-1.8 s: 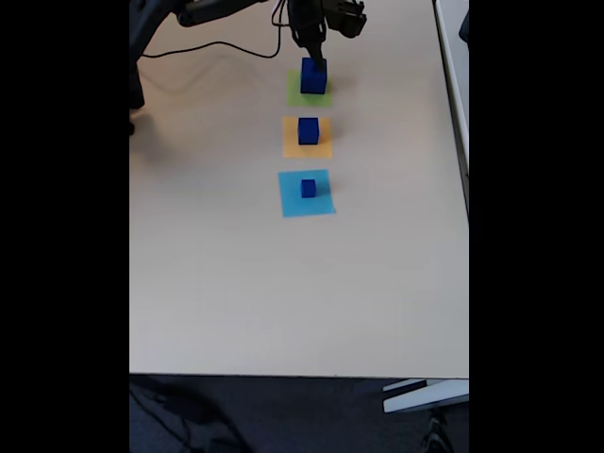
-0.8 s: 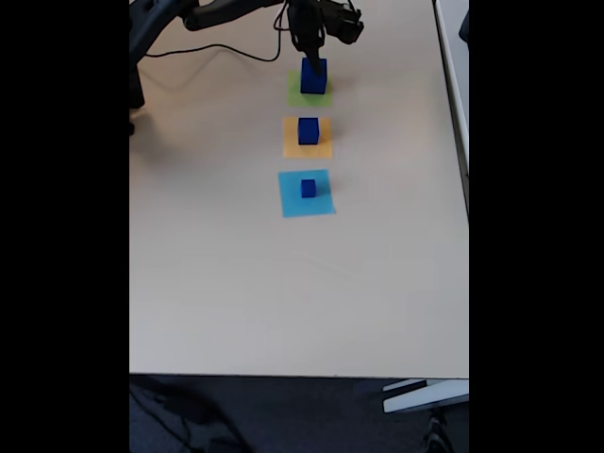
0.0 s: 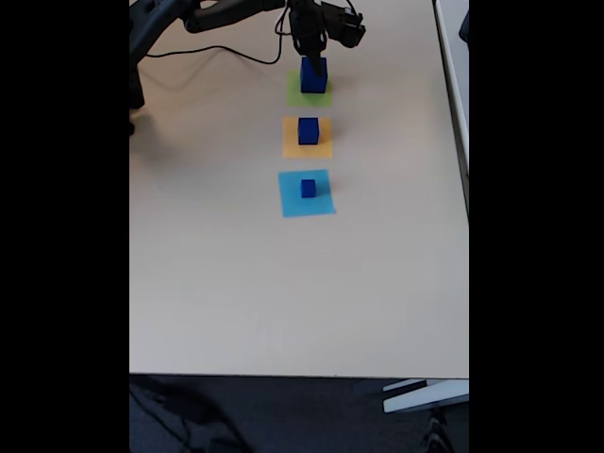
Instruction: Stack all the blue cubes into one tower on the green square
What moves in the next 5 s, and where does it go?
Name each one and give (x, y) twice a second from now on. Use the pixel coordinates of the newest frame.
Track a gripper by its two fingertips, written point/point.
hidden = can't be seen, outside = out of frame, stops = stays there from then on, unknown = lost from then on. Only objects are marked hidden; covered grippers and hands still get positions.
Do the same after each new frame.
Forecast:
tiny blue cube: hidden hidden hidden hidden hidden hidden (317, 68) (317, 68) (319, 69) (337, 71) (332, 103)
gripper: (320, 60)/(321, 74) (320, 62)/(321, 76) (319, 64)/(321, 80) (318, 66)/(320, 81) (319, 67)/(321, 79) (319, 67)/(321, 77) (320, 66)/(321, 73) (319, 67)/(320, 69) (320, 67)/(320, 70) (343, 66)/(344, 69) (330, 117)/(330, 119)

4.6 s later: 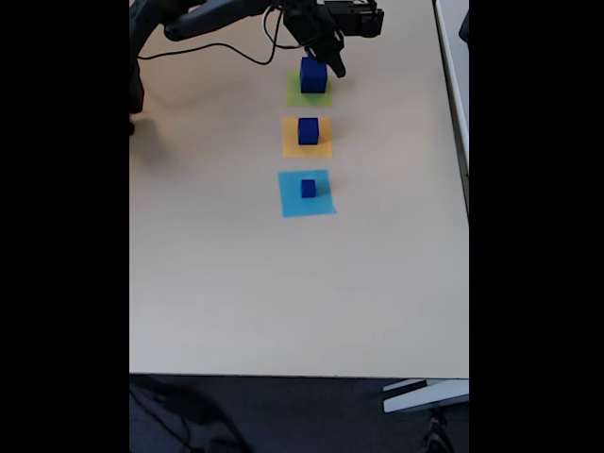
tiny blue cube: (340, 72) (330, 108) (321, 145) (314, 167) (311, 178) stops
gripper: (343, 74)/(344, 76) (330, 124)/(330, 126) (322, 152)/(322, 155) (315, 166)/(315, 169) (313, 174)/(313, 177) (316, 177)/(316, 180) (316, 177)/(316, 180) (316, 176)/(317, 178) (315, 176)/(315, 179) stops

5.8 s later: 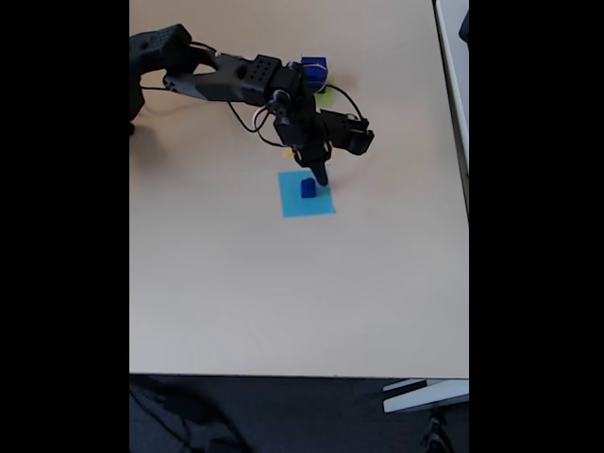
medium blue cube: hidden hidden (309, 131) (309, 131) (305, 132) (302, 132) (302, 132) (305, 128) (313, 118) (316, 86) (318, 48)
gripper: (325, 171)/(327, 181) (364, 98)/(369, 112) (332, 98)/(332, 121) (328, 113)/(328, 137) (318, 111)/(317, 134) (314, 121)/(315, 144) (305, 124)/(303, 148) (303, 125)/(301, 139) (310, 118)/(309, 130) (325, 62)/(323, 75) (319, 45)/(317, 58)

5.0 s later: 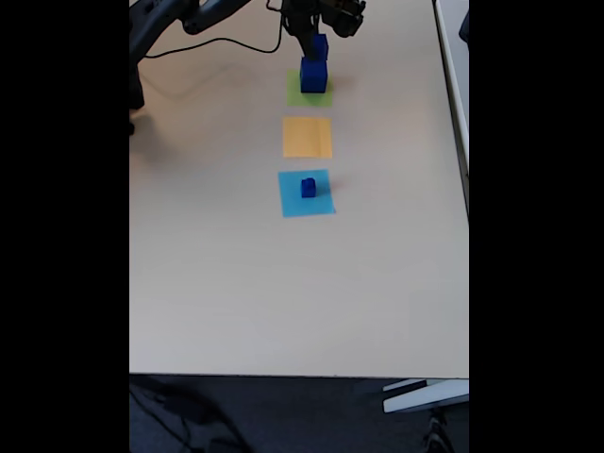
gripper: (319, 45)/(317, 58) (330, 44)/(331, 56) (322, 43)/(322, 56) (317, 47)/(318, 60) (319, 52)/(320, 64) (318, 50)/(320, 62) (318, 50)/(320, 62) (314, 56)/(316, 68) (317, 51)/(318, 63) (315, 49)/(317, 61) (313, 55)/(315, 67)

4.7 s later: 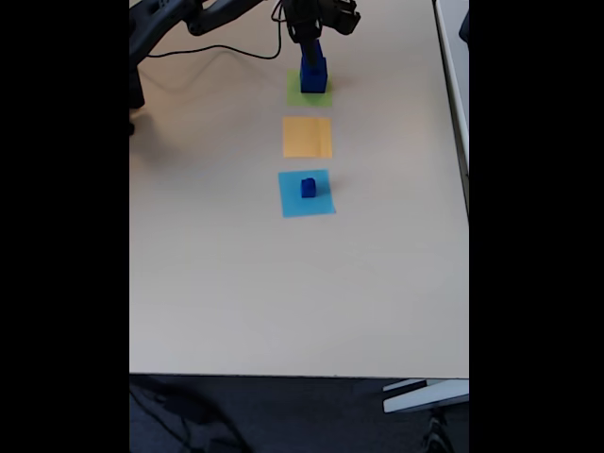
medium blue cube: (312, 55) (313, 59) (311, 59) (320, 54) (328, 49) (337, 44) (310, 60) (316, 45) (315, 47) (314, 51) (314, 53)
gripper: (312, 51)/(314, 63) (313, 55)/(315, 67) (311, 57)/(314, 68) (309, 58)/(313, 70) (317, 49)/(321, 60) (335, 38)/(342, 48) (309, 57)/(311, 69) (315, 38)/(317, 50) (316, 41)/(317, 53) (315, 46)/(316, 59) (316, 49)/(317, 61)

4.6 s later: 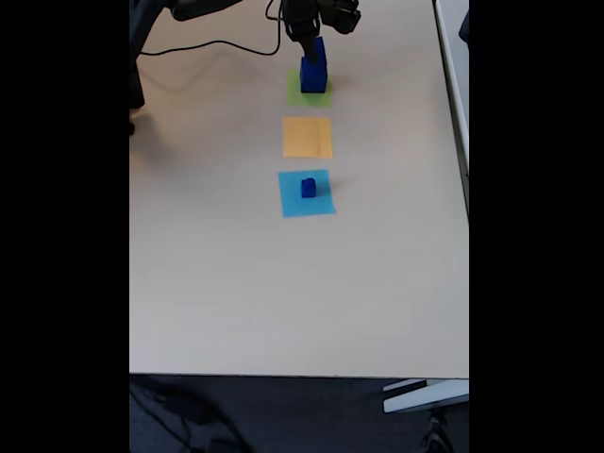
gripper: (316, 47)/(317, 60) (317, 48)/(318, 60) (315, 50)/(315, 62) (315, 50)/(316, 62) (315, 50)/(316, 62) (315, 50)/(316, 62) (315, 50)/(316, 63) (316, 49)/(319, 68) (328, 42)/(335, 63) (383, 3)/(405, 16) (370, 55)/(384, 75)

